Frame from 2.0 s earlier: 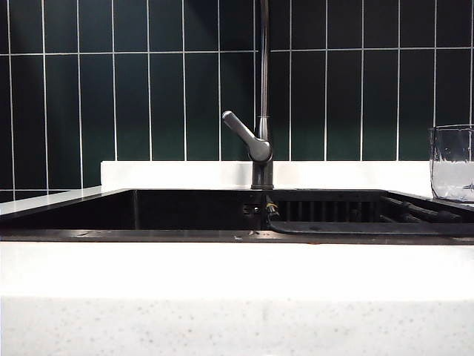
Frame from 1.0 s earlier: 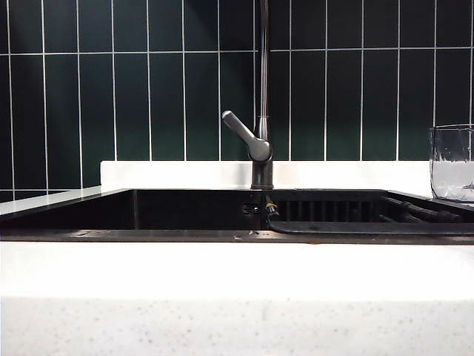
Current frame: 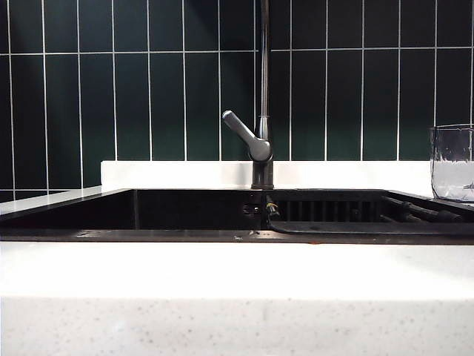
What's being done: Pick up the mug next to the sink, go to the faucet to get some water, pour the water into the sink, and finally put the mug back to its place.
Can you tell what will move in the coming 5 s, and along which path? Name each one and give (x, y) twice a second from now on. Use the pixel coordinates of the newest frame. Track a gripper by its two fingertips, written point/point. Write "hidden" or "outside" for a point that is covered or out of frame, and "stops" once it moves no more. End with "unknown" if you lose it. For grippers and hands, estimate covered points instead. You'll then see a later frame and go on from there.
robot's left gripper: outside (132, 78)/(154, 40) (157, 95)/(177, 67) (177, 113)/(190, 88) (186, 115)/(194, 90) (188, 115)/(196, 91) (188, 115)/(196, 91) (198, 118)/(204, 95) (212, 128)/(218, 107) (219, 129)/(226, 108) (221, 138)/(228, 118)
robot's right gripper: outside outside outside outside outside outside outside outside (473, 173)/outside outside outside

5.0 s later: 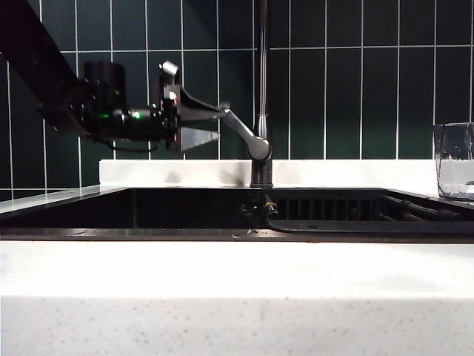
clear glass mug: (461, 161) (425, 131) (348, 97) (306, 75) (271, 49) (258, 32) (255, 23) stops
robot's left gripper: (220, 135)/(227, 116) (221, 141)/(228, 122) (223, 130)/(230, 112) (225, 133)/(232, 115) (229, 132)/(235, 116) (232, 128)/(236, 113) (241, 120)/(244, 106) (243, 120)/(244, 107) (243, 120)/(241, 107) (239, 121)/(245, 110) (237, 125)/(245, 115)
robot's right gripper: outside (434, 137)/(435, 138) (342, 120)/(344, 121) (315, 91)/(316, 92) (278, 77)/(279, 78) (264, 53)/(266, 54) (262, 40)/(263, 41) stops

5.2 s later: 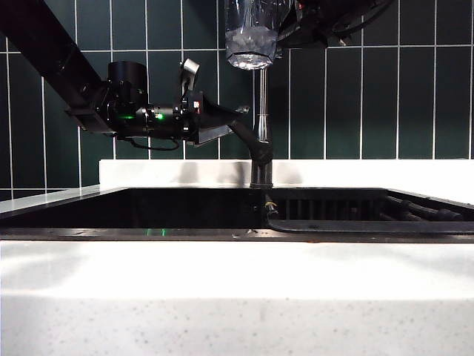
clear glass mug: (253, 22) (253, 23) (253, 24) (254, 25) (254, 26) (254, 27) (254, 30) (256, 35) (269, 41) (300, 71) (333, 102)
robot's left gripper: (237, 127)/(245, 117) (236, 132)/(246, 122) (235, 132)/(247, 122) (232, 131)/(249, 123) (231, 127)/(248, 119) (219, 121)/(231, 112) (203, 69)/(200, 63) (194, 87)/(193, 86) (184, 68)/(184, 66) (185, 35)/(185, 33) (191, 47)/(191, 45)
robot's right gripper: (262, 41)/(263, 42) (262, 42)/(263, 43) (262, 43)/(263, 44) (262, 43)/(263, 44) (262, 43)/(264, 45) (263, 46)/(264, 47) (262, 47)/(263, 49) (263, 51)/(264, 52) (277, 51)/(279, 52) (305, 84)/(306, 84) (339, 105)/(340, 104)

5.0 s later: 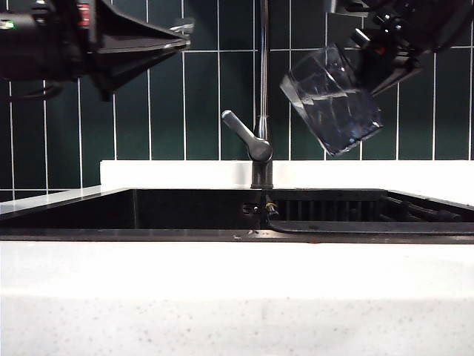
clear glass mug: (333, 100) (336, 117) (351, 129) (359, 132) (359, 133) (373, 132) (385, 129) (387, 126) (381, 125) (386, 125) (396, 115)
robot's left gripper: (193, 47)/(194, 45) (174, 56)/(174, 53) (225, 84)/(226, 81) (205, 75)/(206, 73) (109, 0)/outside outside outside outside outside outside outside
robot's right gripper: (336, 103)/(338, 103) (329, 113)/(331, 113) (345, 118)/(346, 117) (360, 121)/(361, 120) (351, 119)/(352, 118) (361, 116)/(362, 115) (364, 115)/(365, 113) (376, 110)/(376, 108) (362, 111)/(362, 109) (358, 106)/(358, 104) (364, 89)/(364, 86)

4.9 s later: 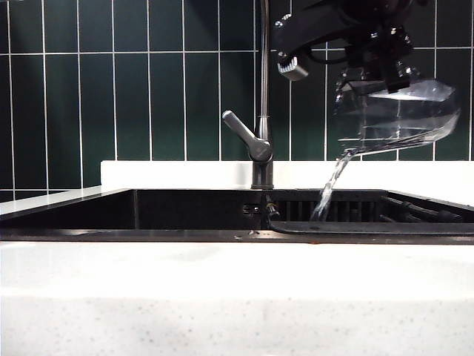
clear glass mug: (396, 115) (390, 112) (339, 99) (386, 76) (452, 99) (449, 141) (460, 150) (463, 157) (468, 158) (467, 162) (467, 163)
robot's right gripper: (360, 92)/(359, 90) (362, 88)/(361, 86) (343, 86)/(345, 85) (409, 84)/(411, 84) outside outside outside outside outside outside outside

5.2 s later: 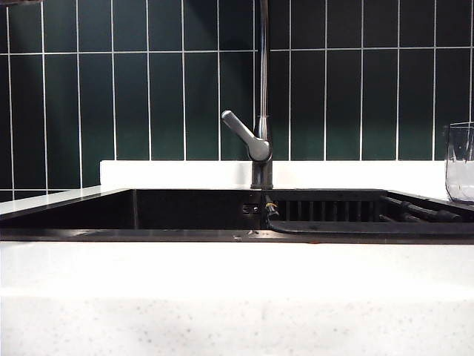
robot's left gripper: outside outside outside outside outside (26, 2)/outside outside outside (10, 33)/(12, 32) (35, 56)/(37, 55) (35, 56)/(37, 55)

